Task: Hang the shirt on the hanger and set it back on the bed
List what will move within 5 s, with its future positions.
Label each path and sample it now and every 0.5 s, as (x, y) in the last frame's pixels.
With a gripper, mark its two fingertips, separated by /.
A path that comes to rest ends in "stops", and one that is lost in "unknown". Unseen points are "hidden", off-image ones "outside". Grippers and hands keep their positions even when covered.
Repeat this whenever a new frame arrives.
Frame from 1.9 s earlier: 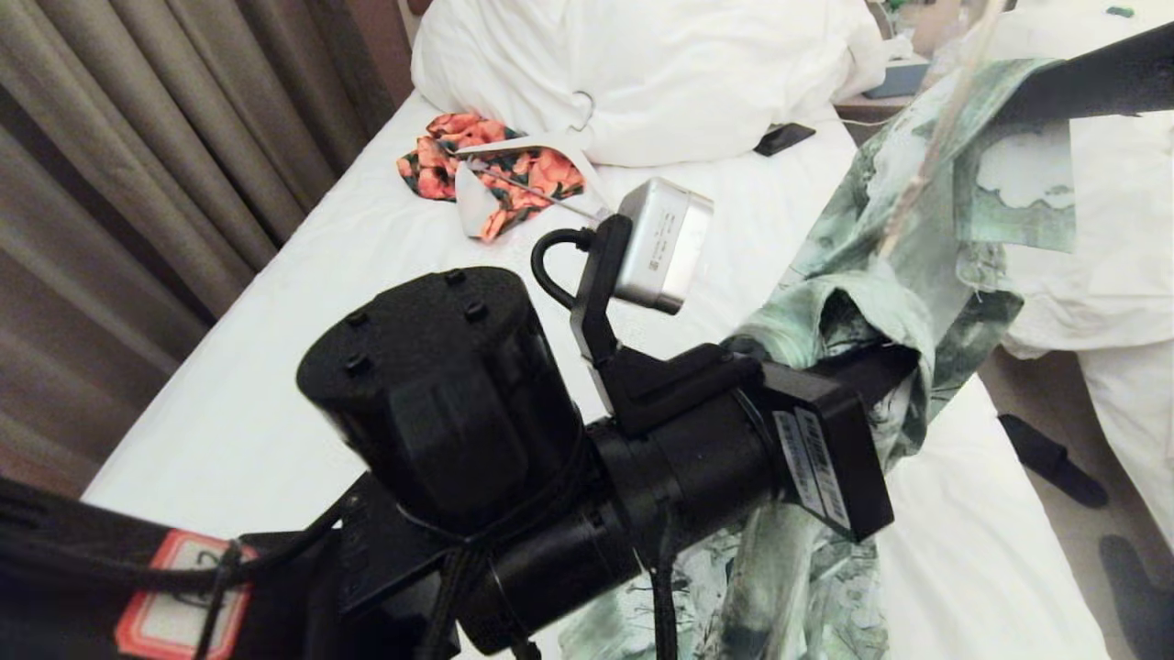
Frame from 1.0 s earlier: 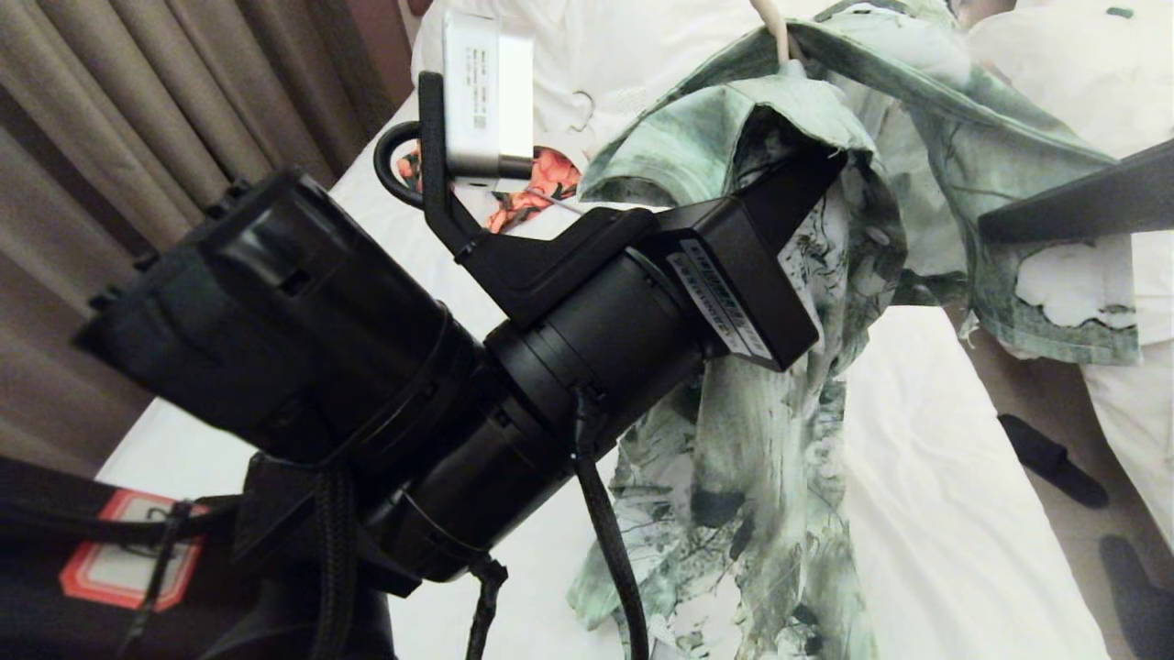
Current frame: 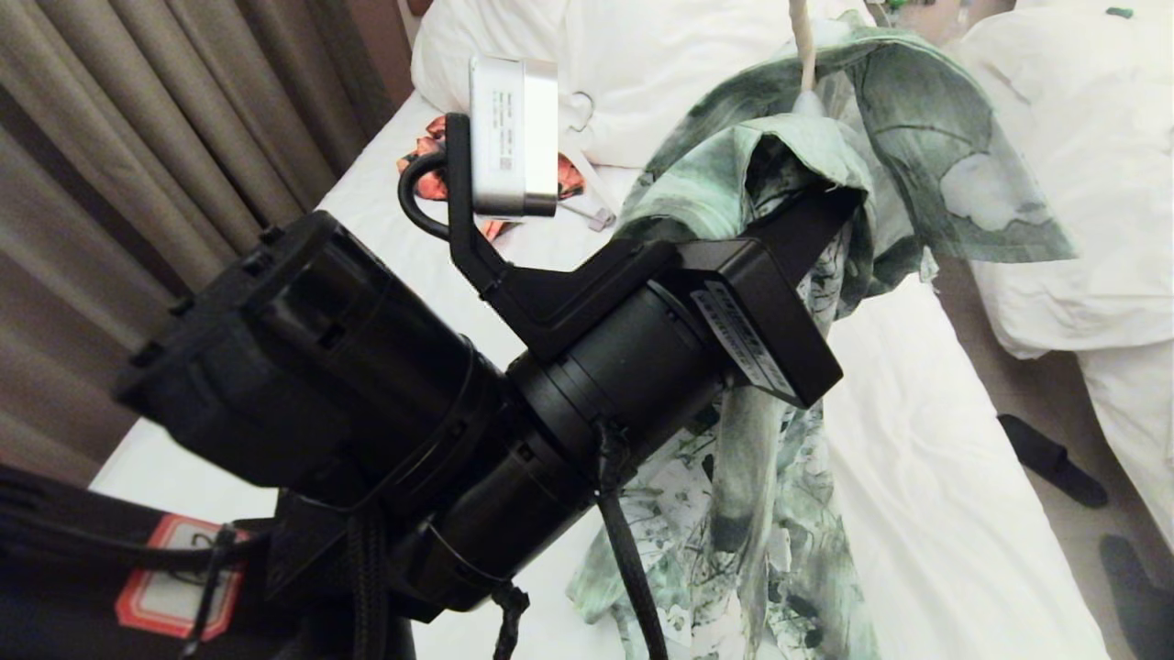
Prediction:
green patterned shirt: (789, 339) (797, 374) (804, 404) (806, 410) (809, 417) (811, 422) (811, 422) (808, 422) (788, 431) (759, 446) (763, 431)
thin cream wire hanger: (807, 125) (830, 171) (850, 212) (851, 221) (853, 231) (855, 240) (857, 248) (857, 251) (847, 251) (842, 246) (858, 211)
robot's left gripper: (840, 179)/(851, 177) (858, 211)/(869, 210) (878, 286)/(887, 286) (880, 309)/(889, 310) (881, 309)/(890, 310) (881, 305)/(890, 305) (879, 305)/(888, 305) (868, 321)/(878, 323) (848, 320)/(891, 325) (812, 324)/(936, 343) (797, 325)/(948, 358)
robot's right gripper: outside outside outside outside/(901, 91) (738, 23)/(837, 133) (766, 68)/(770, 73) (781, 60)/(788, 68) (784, 59)/(791, 67) (788, 56)/(794, 63) (804, 29)/(809, 36) outside

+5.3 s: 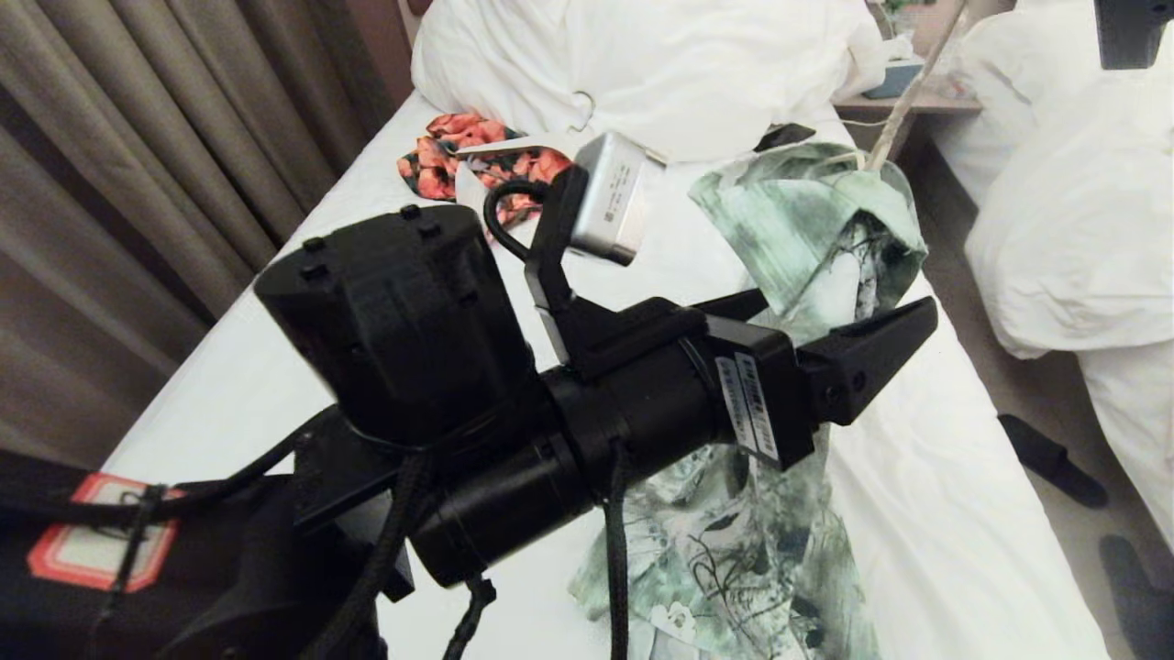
green patterned shirt: (763, 418) (770, 404) (769, 397) (762, 377) (753, 376) (748, 376) (748, 379) (751, 383) (772, 373) (831, 327) (891, 281)
thin cream wire hanger: (866, 187) (871, 158) (870, 150) (833, 147) (816, 152) (804, 156) (795, 156) (803, 159) (849, 147) (937, 78) (1025, 9)
robot's left gripper: (769, 292)/(924, 314) (692, 255)/(829, 261) (625, 269)/(745, 272) (650, 258)/(788, 270) (586, 172)/(724, 170) (626, 205)/(774, 212) (708, 207)/(872, 215) (760, 242)/(930, 253) (640, 341)/(770, 371) (455, 427)/(459, 428) (258, 514)/(260, 514)

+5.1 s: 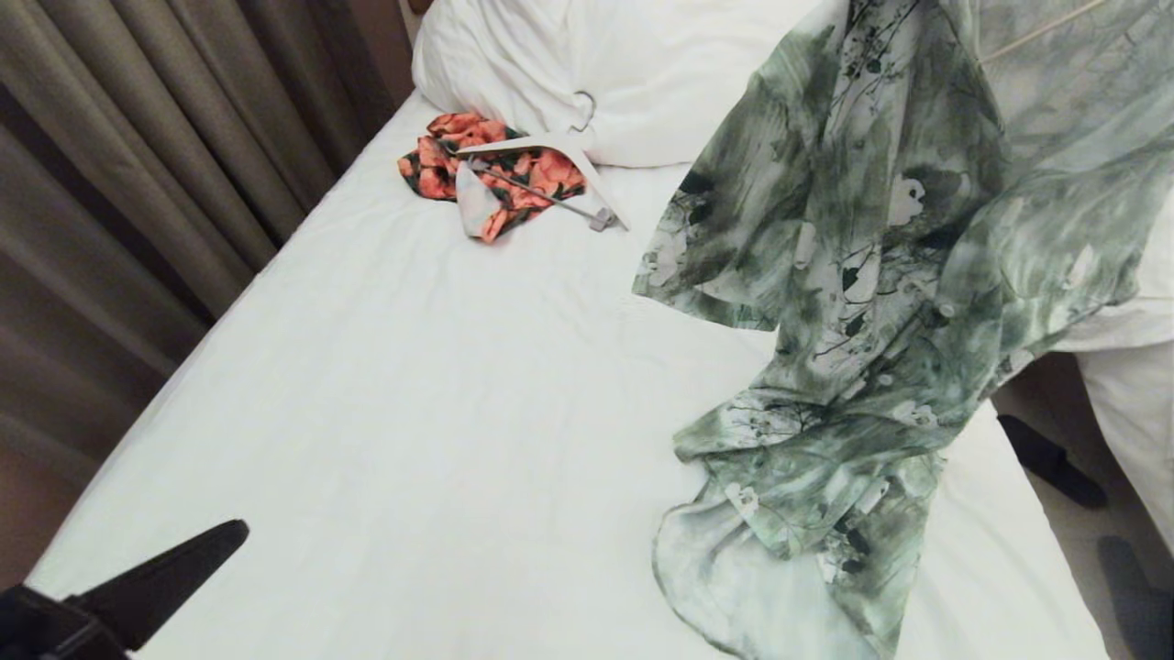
green patterned shirt: (899, 275) (913, 274) (931, 281) (938, 301) (937, 310) (931, 314) (917, 324) (891, 335) (868, 347) (872, 351) (870, 365)
thin cream wire hanger: (1036, 0) (1062, 4) (1086, 8) (1086, 15) (1079, 28) (1062, 66) (1040, 104) (1016, 143) (993, 173) (991, 185) (975, 200)
robot's left gripper: (232, 529)/(234, 529) (84, 590)/(86, 590) (34, 621)/(36, 620) (3, 623)/(5, 623) outside outside (45, 566)/(47, 566) (105, 507)/(106, 507) (298, 386)/(299, 386) (486, 313)/(508, 315) (551, 316)/(586, 330)

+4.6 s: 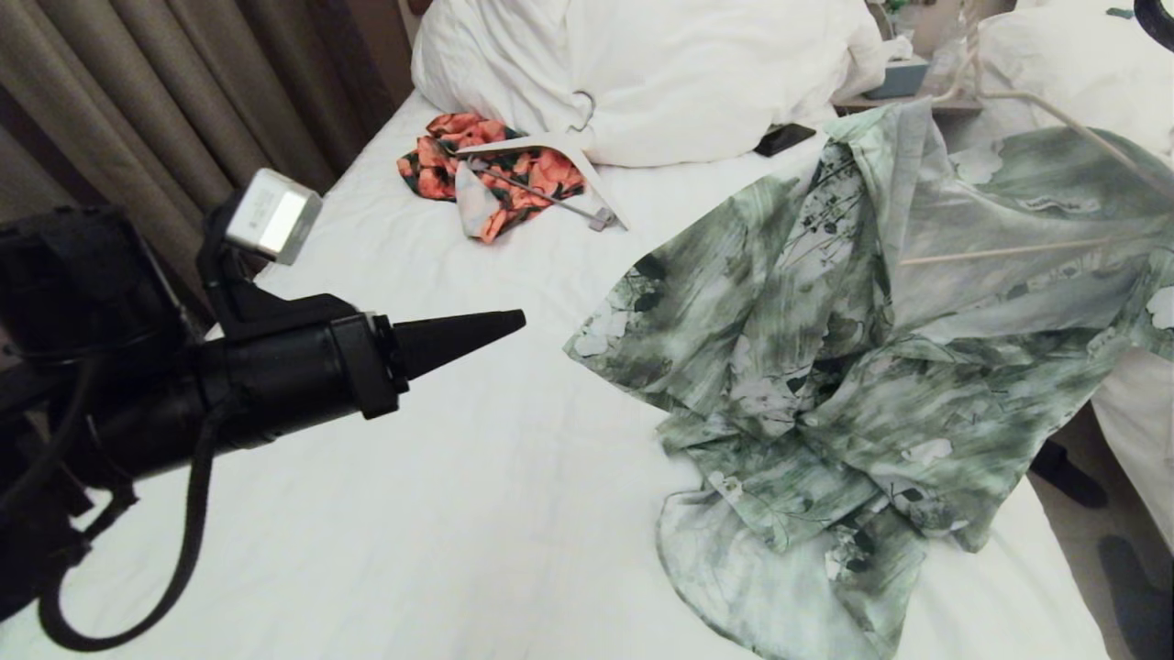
green patterned shirt: (873, 352) (869, 367) (866, 367) (862, 367) (854, 372) (844, 379) (832, 389) (833, 391) (841, 403) (850, 415) (847, 434)
thin cream wire hanger: (991, 187) (971, 202) (956, 202) (946, 205) (934, 207) (920, 209) (898, 203) (880, 184) (857, 190) (835, 195) (796, 201)
robot's left gripper: (499, 317)/(523, 321) (564, 321)/(602, 337) (607, 351)/(664, 374) (625, 365)/(656, 377) (637, 368)/(639, 369) (581, 367)/(583, 368) (563, 508)/(565, 509) (588, 569)/(590, 571) (601, 585)/(603, 587) (623, 539)/(625, 541) (670, 465)/(673, 466)

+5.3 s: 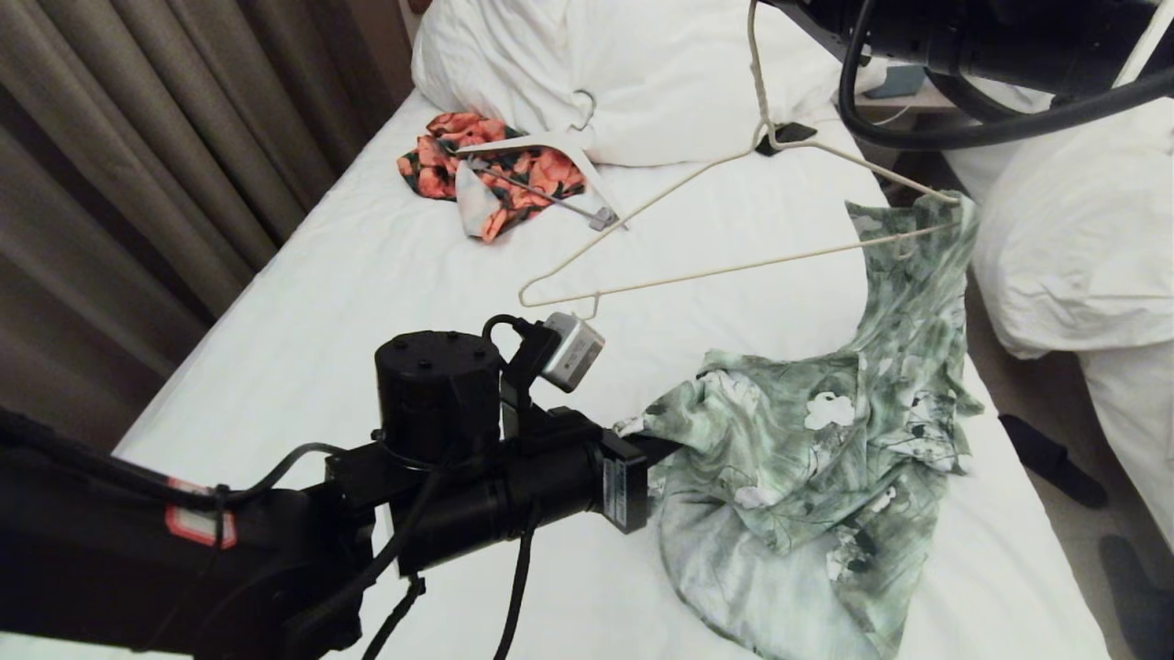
green patterned shirt: (835, 455) (825, 462) (815, 468) (809, 473) stops
thin cream wire hanger: (754, 205) (792, 204) (831, 203) (851, 217) (836, 264) (820, 312) (799, 360) (781, 394) stops
robot's left gripper: (679, 436)/(681, 437) (702, 467)/(705, 469) (667, 443)/(696, 456) (560, 451)/(614, 475) (406, 442)/(408, 443) (105, 508)/(107, 508) outside outside outside outside outside
robot's right gripper: outside outside outside outside outside (744, 111)/(748, 113) (722, 254)/(743, 262) (743, 316)/(807, 330) (913, 360)/(915, 361) (1139, 430)/(1142, 431) outside

